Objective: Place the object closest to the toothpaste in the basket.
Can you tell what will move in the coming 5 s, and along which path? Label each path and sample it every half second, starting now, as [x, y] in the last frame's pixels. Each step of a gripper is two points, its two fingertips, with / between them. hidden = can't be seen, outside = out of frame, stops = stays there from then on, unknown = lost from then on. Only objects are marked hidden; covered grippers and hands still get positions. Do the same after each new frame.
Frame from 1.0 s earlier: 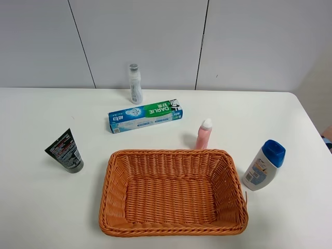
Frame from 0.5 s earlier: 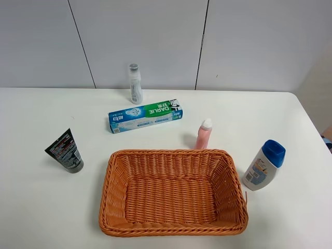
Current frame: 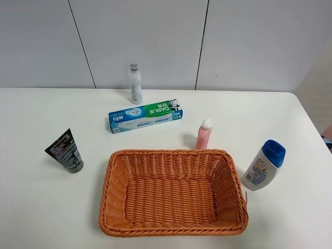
white bottle with clear cap: [135, 85] [135, 85] [135, 85] [135, 85] [135, 85] [135, 85] [133, 76] [130, 63] [125, 44] [127, 72] [141, 146]
black robot gripper: outside outside [104, 73]/[109, 67] [129, 82]/[132, 76] [137, 82]/[139, 77] [144, 83]/[145, 77] [146, 74]/[143, 68] [145, 61]/[138, 55] [142, 42]/[132, 35] [148, 69]/[138, 58] [162, 150]/[152, 136]

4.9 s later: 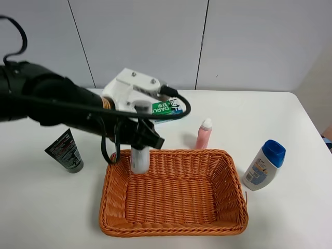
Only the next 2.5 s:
white bottle with clear cap: [141, 139] [138, 183] [141, 187] stops
black robot gripper: [162, 143]/[152, 129] [160, 185]/[150, 172] [148, 133]/[154, 126] outside outside outside

